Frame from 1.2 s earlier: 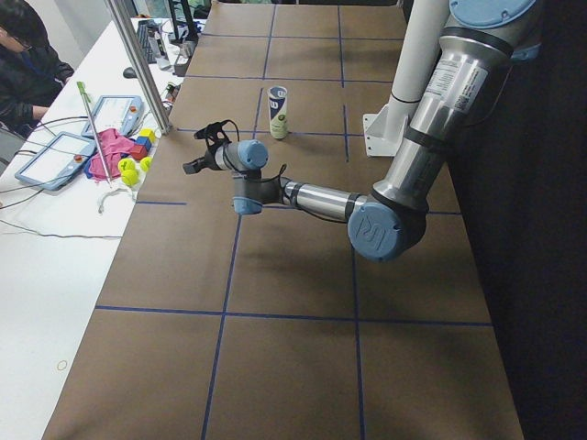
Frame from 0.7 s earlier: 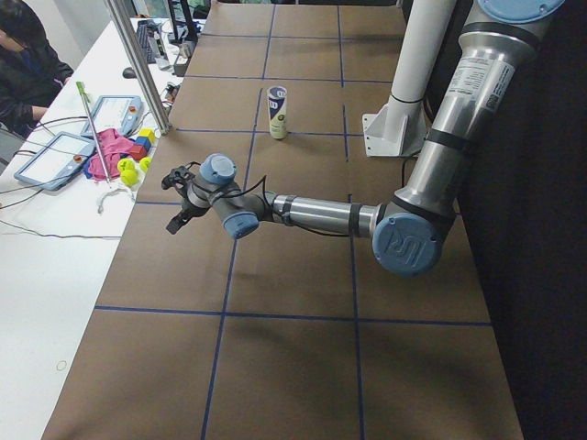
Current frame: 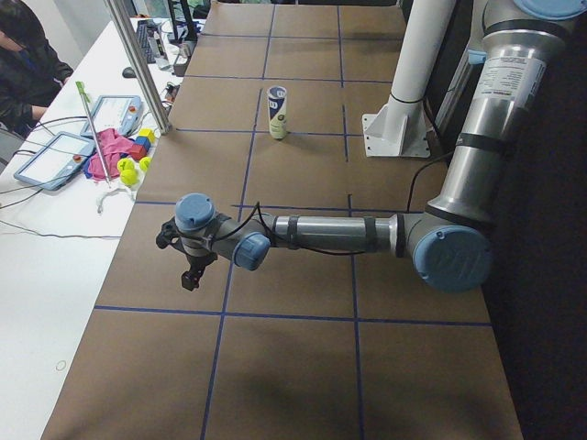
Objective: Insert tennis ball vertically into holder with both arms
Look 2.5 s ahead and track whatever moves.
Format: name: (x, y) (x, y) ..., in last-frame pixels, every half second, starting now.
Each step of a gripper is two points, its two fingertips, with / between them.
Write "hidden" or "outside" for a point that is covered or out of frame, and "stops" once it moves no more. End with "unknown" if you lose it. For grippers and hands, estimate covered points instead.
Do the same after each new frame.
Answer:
robot's left gripper: (197, 287)/(215, 262) (222, 316)/(234, 285) (237, 312)/(247, 281) (241, 322)/(251, 290) (250, 330)/(255, 296) (252, 328)/(259, 295)

